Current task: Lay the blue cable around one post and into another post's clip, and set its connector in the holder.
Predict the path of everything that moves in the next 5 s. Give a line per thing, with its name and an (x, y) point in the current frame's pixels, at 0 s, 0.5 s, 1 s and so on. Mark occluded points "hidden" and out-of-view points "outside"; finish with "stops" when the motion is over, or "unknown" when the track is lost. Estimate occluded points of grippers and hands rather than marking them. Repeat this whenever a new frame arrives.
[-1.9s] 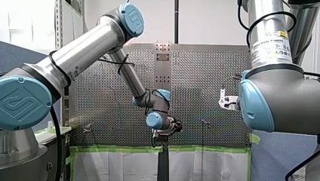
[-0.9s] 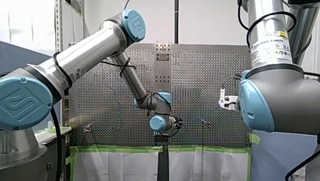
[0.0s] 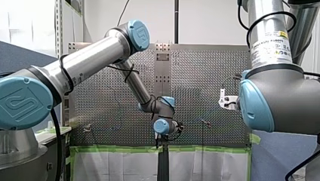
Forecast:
robot's left gripper: (181, 128) (181, 125) (180, 123) (181, 121) (181, 123) (181, 121) (182, 121) (182, 122) (182, 122) (186, 124) (193, 127)

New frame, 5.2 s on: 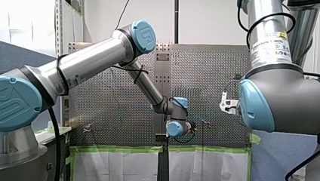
robot's left gripper: (193, 127) (190, 127) (188, 134) (184, 133) (189, 131) (191, 127) (188, 129) (186, 129) (185, 128) (183, 131) (181, 134)
robot's right gripper: (234, 106) (242, 115) (243, 119) (242, 117) (240, 119) (237, 119) (236, 120) stops

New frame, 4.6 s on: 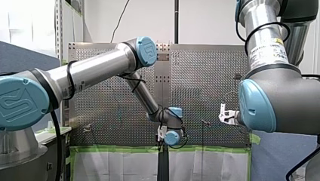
robot's left gripper: (182, 131) (182, 133) (184, 131) (185, 131) (186, 131) (190, 132) (192, 131) stops
robot's right gripper: (234, 120) (234, 120) (234, 120) (235, 120) (235, 120) (238, 122) (238, 120) (237, 126) (237, 123) (234, 119) (229, 119)

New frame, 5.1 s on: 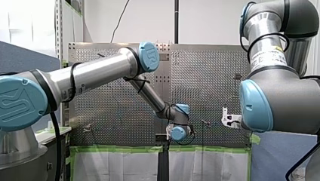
robot's left gripper: (191, 129) (189, 132) (183, 130) (185, 134) (183, 135) (181, 136) (182, 136) (182, 136) (183, 137) (189, 136) (189, 137)
robot's right gripper: (228, 119) (224, 120) (224, 121) (224, 121) (224, 121) (224, 121) (224, 121) (224, 121) (224, 122) (229, 123) (231, 127)

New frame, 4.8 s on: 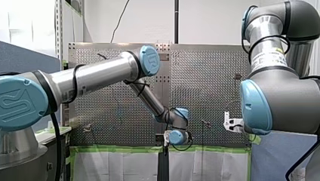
robot's left gripper: (189, 137) (189, 134) (187, 128) (186, 125) (184, 125) (184, 126) (186, 131) (194, 127) (200, 132) (207, 124) (206, 124)
robot's right gripper: (231, 125) (232, 126) (234, 123) stops

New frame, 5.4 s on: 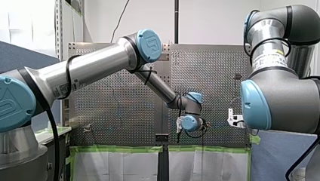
robot's left gripper: (203, 124) (199, 124) (198, 124) (197, 125) (189, 126) (187, 130) (187, 130) (186, 128) (184, 129) (185, 128) (186, 127)
robot's right gripper: (234, 122) (234, 122) (234, 122) (234, 123) (235, 128) (236, 130) (237, 122) (236, 122) stops

